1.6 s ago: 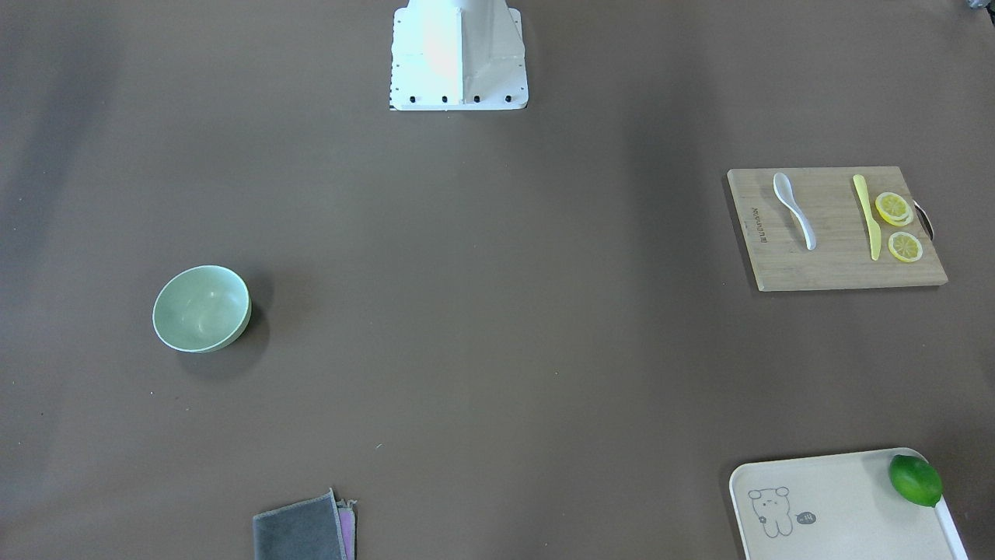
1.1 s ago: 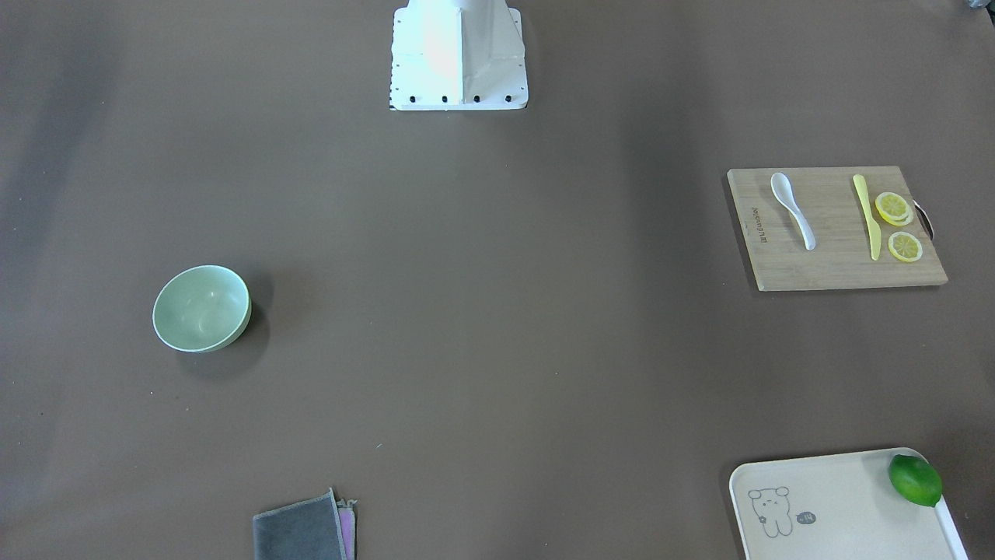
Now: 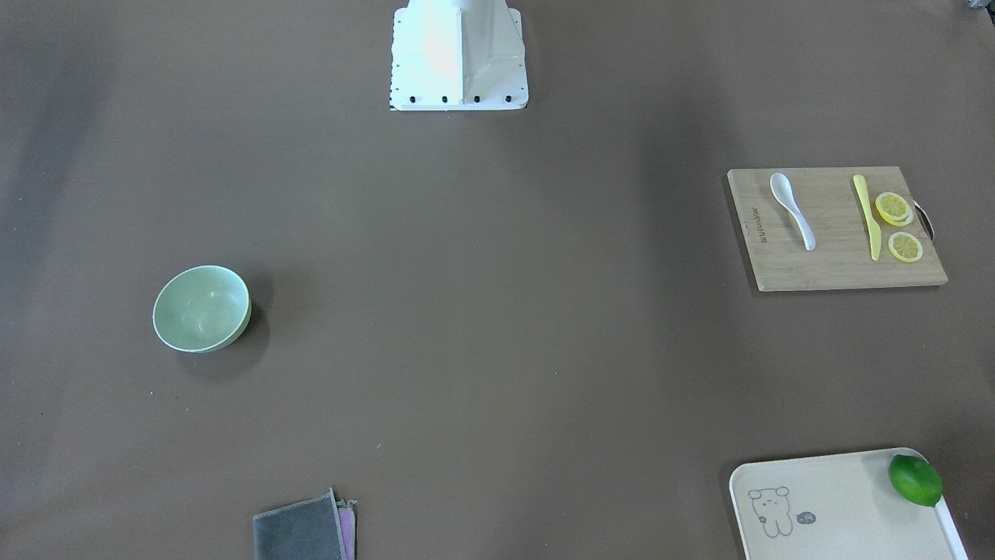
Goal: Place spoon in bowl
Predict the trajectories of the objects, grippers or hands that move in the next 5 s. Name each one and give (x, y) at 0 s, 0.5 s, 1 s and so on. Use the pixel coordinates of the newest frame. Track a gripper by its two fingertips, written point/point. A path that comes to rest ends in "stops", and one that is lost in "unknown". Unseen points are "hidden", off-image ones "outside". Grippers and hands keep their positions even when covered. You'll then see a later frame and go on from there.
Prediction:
light green bowl: (202, 308) (202, 308) (202, 308) (203, 308) (259, 293) (316, 277) (398, 261) (455, 253) stops
robot's left gripper: outside outside outside outside outside outside outside outside outside (953, 174)/(910, 158) (875, 204)/(833, 199)
robot's right gripper: outside outside (111, 285)/(54, 282) (175, 303)/(141, 300) (183, 303)/(178, 302) (246, 285)/(244, 285) (378, 238)/(376, 237) (435, 242)/(431, 240) (406, 248)/(360, 234) (205, 252)/(135, 242) outside

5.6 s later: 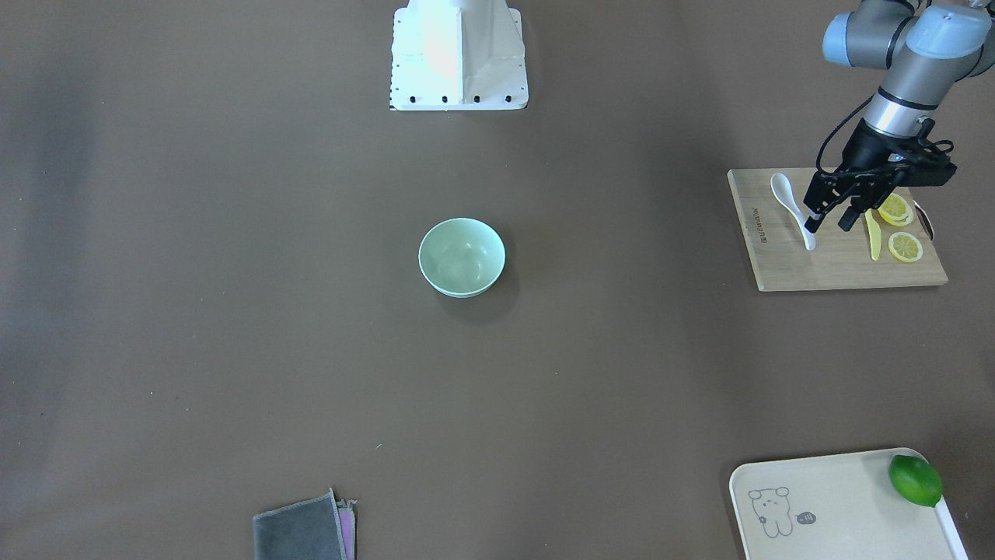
white spoon: (793, 210) (793, 210) (742, 216) (663, 224) (583, 233) (517, 237) (491, 240) (465, 242) stops
robot's left gripper: (844, 229)/(809, 231) (821, 235)/(793, 236) (804, 234)/(788, 234) (767, 236)/(759, 236) (623, 258)/(616, 257) (513, 265)/(505, 265) (472, 255)/(462, 255) (520, 236)/(472, 230) (544, 228)/(494, 219) stops

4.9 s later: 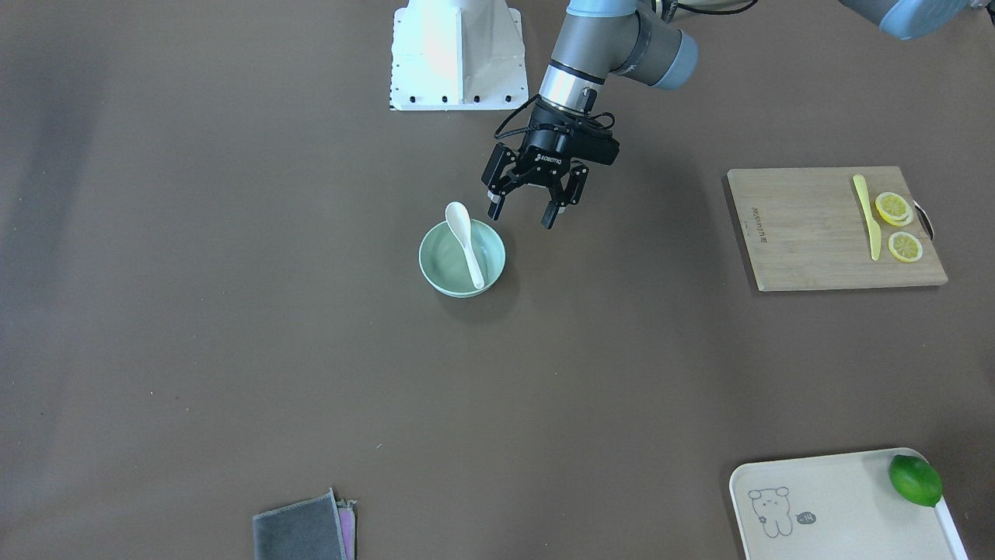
robot's left gripper: (543, 227)/(494, 219) (562, 228)/(513, 221) (722, 224)/(665, 216) (970, 202)/(903, 184) outside outside outside stops

